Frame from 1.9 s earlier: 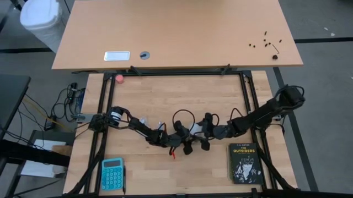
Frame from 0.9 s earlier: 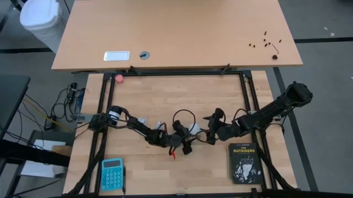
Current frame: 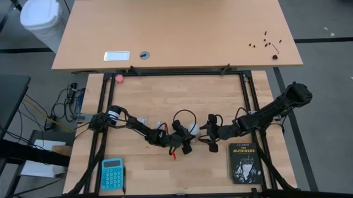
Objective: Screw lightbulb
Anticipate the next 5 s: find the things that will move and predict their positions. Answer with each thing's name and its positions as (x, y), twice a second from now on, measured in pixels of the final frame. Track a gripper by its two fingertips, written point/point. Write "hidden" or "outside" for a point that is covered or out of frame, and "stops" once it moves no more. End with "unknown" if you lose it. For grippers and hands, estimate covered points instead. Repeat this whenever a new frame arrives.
robot's right gripper: (198, 139)/(198, 129) (200, 143)/(199, 134) (196, 135)/(196, 126) (191, 137)/(190, 128) (189, 134)/(189, 128) (187, 127)/(190, 122) (188, 133)/(190, 125) (196, 137)/(198, 127) (200, 135)/(202, 126) (198, 137)/(200, 129) (195, 135)/(196, 127)

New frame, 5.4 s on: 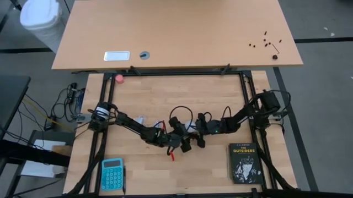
robot's left gripper: (190, 124)/(195, 134) (187, 123)/(192, 132) (188, 125)/(192, 132) (189, 122)/(195, 132) (191, 121)/(196, 131) (192, 123)/(195, 131) (195, 127)/(196, 136) (196, 130)/(196, 139) (191, 128)/(191, 140) (182, 132)/(184, 143) (176, 135)/(180, 146)

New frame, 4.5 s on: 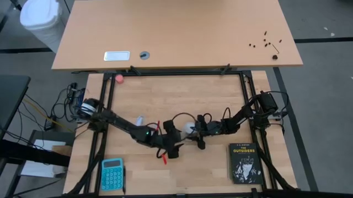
robot's left gripper: (182, 132)/(184, 143) (176, 135)/(180, 146) (168, 131)/(171, 141) (162, 125)/(165, 135) (162, 125)/(165, 136) (170, 128)/(174, 137) (178, 125)/(182, 133) (183, 128)/(186, 136) (188, 126)/(191, 136) (190, 126)/(194, 135) (190, 126)/(193, 133)
robot's right gripper: (187, 137)/(187, 129) (191, 138)/(191, 127) (203, 137)/(202, 126) (215, 128)/(213, 117) (215, 126)/(214, 115) (210, 127)/(210, 116) (207, 128)/(207, 117) (206, 130)/(206, 119) (205, 130)/(205, 119) (202, 132)/(203, 121) (197, 133)/(198, 123)

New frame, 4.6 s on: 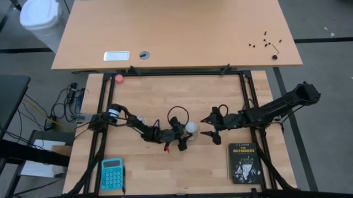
robot's right gripper: (201, 132)/(201, 122) (195, 133)/(197, 123) (191, 134)/(195, 124) (186, 130)/(189, 121) (186, 128)/(188, 123) (187, 134)/(187, 129) (190, 136)/(187, 130) (193, 135)/(191, 124) (192, 133)/(196, 122) (184, 130)/(190, 121) (182, 129)/(188, 121)

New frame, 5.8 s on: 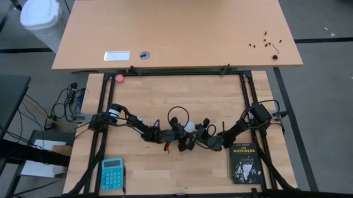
robot's right gripper: (183, 127)/(187, 122) (183, 130)/(186, 124) (184, 134)/(185, 129) (188, 139)/(185, 134) (186, 136)/(183, 130) (187, 133)/(183, 123) (193, 132)/(192, 121) (194, 131)/(197, 121) (191, 131)/(196, 121) (186, 134)/(191, 125) (182, 130)/(189, 121)

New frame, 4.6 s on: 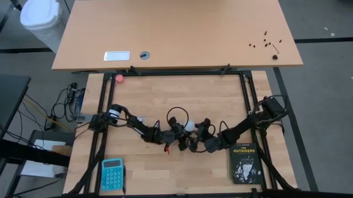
robot's right gripper: (184, 134)/(190, 124) (182, 130)/(189, 121) (184, 126)/(187, 122) (185, 128)/(187, 123) (185, 134)/(185, 128) (189, 139)/(186, 134) (187, 138)/(183, 132) (189, 137)/(184, 128) (199, 131)/(197, 122) (197, 132)/(200, 122) (190, 135)/(194, 126)

